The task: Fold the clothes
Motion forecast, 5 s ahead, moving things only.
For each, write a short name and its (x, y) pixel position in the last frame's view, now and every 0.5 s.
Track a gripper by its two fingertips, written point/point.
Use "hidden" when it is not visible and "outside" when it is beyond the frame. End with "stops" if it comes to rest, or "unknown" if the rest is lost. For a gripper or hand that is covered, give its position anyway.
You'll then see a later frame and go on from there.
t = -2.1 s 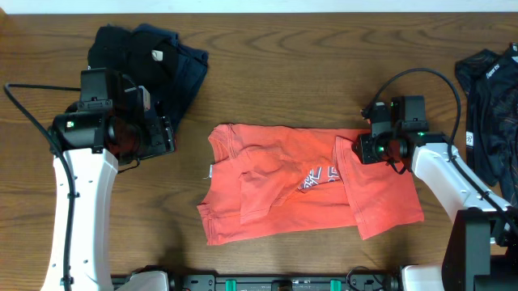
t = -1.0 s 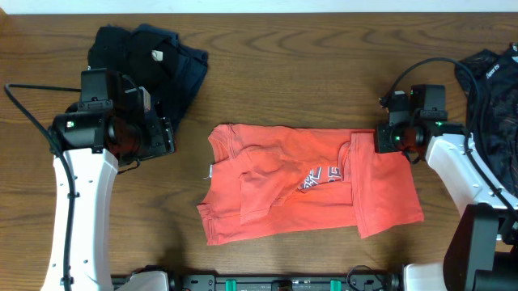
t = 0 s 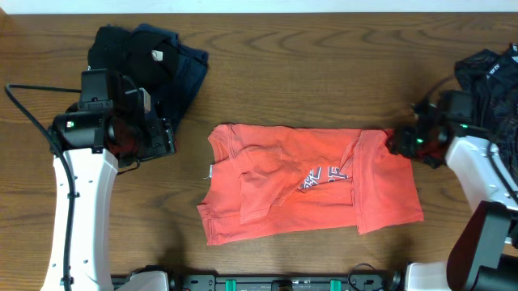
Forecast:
red t-shirt: (308, 182) (308, 182) (308, 182) (308, 182) (325, 180) (324, 180) (318, 181) (310, 182) stops
robot's right gripper: (388, 143)/(406, 150) (400, 158)/(416, 168) (395, 169)/(404, 174) (392, 169)/(397, 172) (419, 162)/(419, 162) (399, 156)/(399, 156) (360, 163)/(360, 163) (324, 164)/(333, 165) (371, 152)/(371, 152) (332, 203)/(332, 203) (345, 147)/(345, 147)

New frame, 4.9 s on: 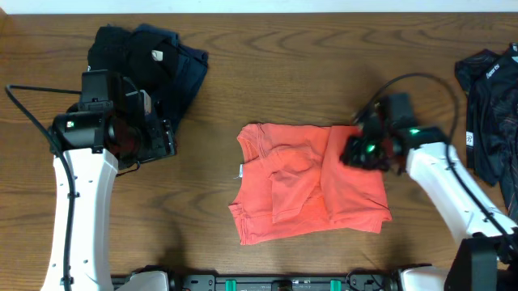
red t-shirt: (309, 182) (309, 182) (309, 182) (309, 182) (311, 182) (305, 182) (287, 179) (268, 176) (257, 174) stops
robot's left gripper: (145, 149)/(174, 142) (164, 164)/(190, 156) (219, 192)/(239, 189) (240, 179)/(259, 175) (257, 179)/(265, 176) (257, 188)/(258, 188) (209, 167)/(210, 167) (250, 158)/(250, 158) (273, 183)/(292, 186) (213, 151)/(245, 152) (209, 162)/(233, 161)
robot's right gripper: (340, 156)/(340, 156) (326, 167)/(326, 167) (323, 167)/(323, 167) (323, 167)/(323, 167) (323, 167)/(323, 167) (329, 164)/(329, 164) (346, 142)/(346, 142) (348, 144)/(348, 144) (349, 146)/(349, 146) stops

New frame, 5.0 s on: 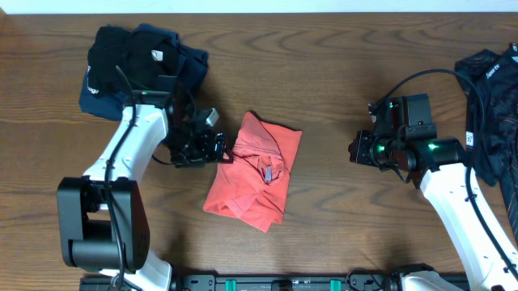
robot's left gripper: (209, 162)/(233, 161) (226, 172)/(234, 173) (230, 170)/(233, 171) (269, 212)/(272, 213) (247, 193)/(263, 197) (213, 165)/(235, 165) (232, 172)/(233, 172) (252, 187)/(253, 187) (256, 220)/(271, 224) (228, 157)/(249, 158) (243, 158)/(250, 157)
robot's right gripper: (350, 148)/(350, 148) (350, 149)/(350, 149) (351, 149)/(351, 149) (352, 148)/(352, 148) (350, 147)/(355, 148) (312, 150)/(312, 150) (311, 151)/(311, 151) (311, 150)/(311, 150) (313, 149)/(313, 149) (314, 150)/(314, 150) (315, 153)/(315, 153)

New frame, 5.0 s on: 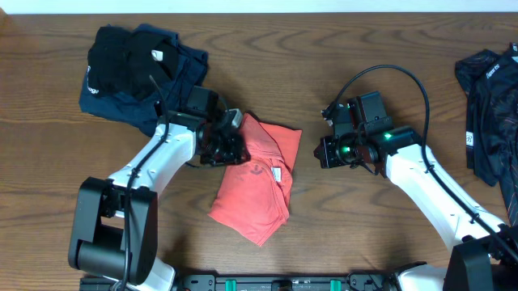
red t-shirt: (257, 179) (257, 179) (257, 179) (258, 179) (260, 179) (262, 180) (264, 181) (264, 181) (264, 181) (263, 180) (275, 176)
robot's left gripper: (243, 158)/(250, 157) (254, 130)/(255, 130) (246, 142)/(259, 143) (227, 153)/(250, 152) (247, 153)/(253, 153) (248, 149)/(260, 150) (259, 155)/(259, 155) (292, 145)/(293, 145) (289, 154)/(318, 168) (228, 138)/(263, 146) (222, 146)/(257, 154)
robot's right gripper: (315, 153)/(315, 153) (316, 154)/(316, 154) (319, 157)/(319, 157) (317, 156)/(326, 155) (318, 158)/(327, 157) (318, 158)/(327, 157) (320, 159)/(327, 158) (340, 151)/(346, 152) (335, 149)/(345, 150) (291, 148)/(306, 147) (322, 149)/(322, 149)

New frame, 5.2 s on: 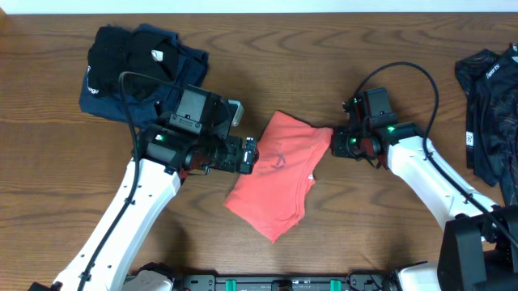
red t-shirt: (279, 174) (279, 174) (279, 174) (279, 174) (283, 177) (279, 173) (230, 132) (182, 91) (142, 58) stops
robot's left gripper: (221, 148)/(257, 155) (221, 159)/(255, 166) (236, 159)/(267, 165) (241, 154)/(271, 160) (261, 163)/(280, 169) (280, 164)/(281, 165) (241, 54)/(242, 54) (127, 52)/(131, 51) (94, 67)/(111, 53) (125, 113)/(161, 113) (107, 169)/(159, 171)
robot's right gripper: (329, 145)/(338, 146) (315, 153)/(317, 152) (323, 155)/(323, 155) (328, 155)/(328, 155) (326, 153)/(326, 153) (327, 153)/(327, 153) (335, 150)/(335, 150) (336, 156)/(336, 156) (337, 156)/(337, 156) (349, 118)/(372, 114) (354, 138)/(399, 129)

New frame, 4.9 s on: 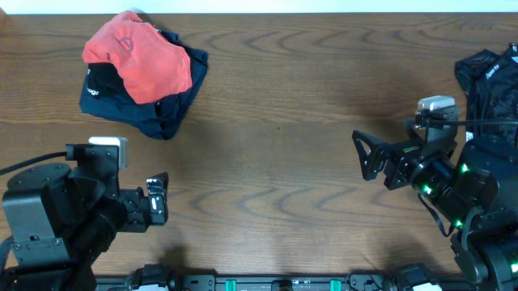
robot's left gripper: (109, 169)/(161, 173) (104, 169)/(157, 171) (104, 169)/(157, 171) (104, 169)/(157, 171) (104, 169)/(157, 171) (104, 169)/(157, 171) (91, 156)/(148, 160) (106, 171)/(160, 175) (125, 169)/(173, 173) (145, 165)/(188, 171) (152, 165)/(194, 172)
robot's right gripper: (355, 133)/(399, 123) (354, 162)/(398, 156) (379, 148)/(429, 139) (372, 163)/(415, 159) (368, 164)/(410, 161) stops

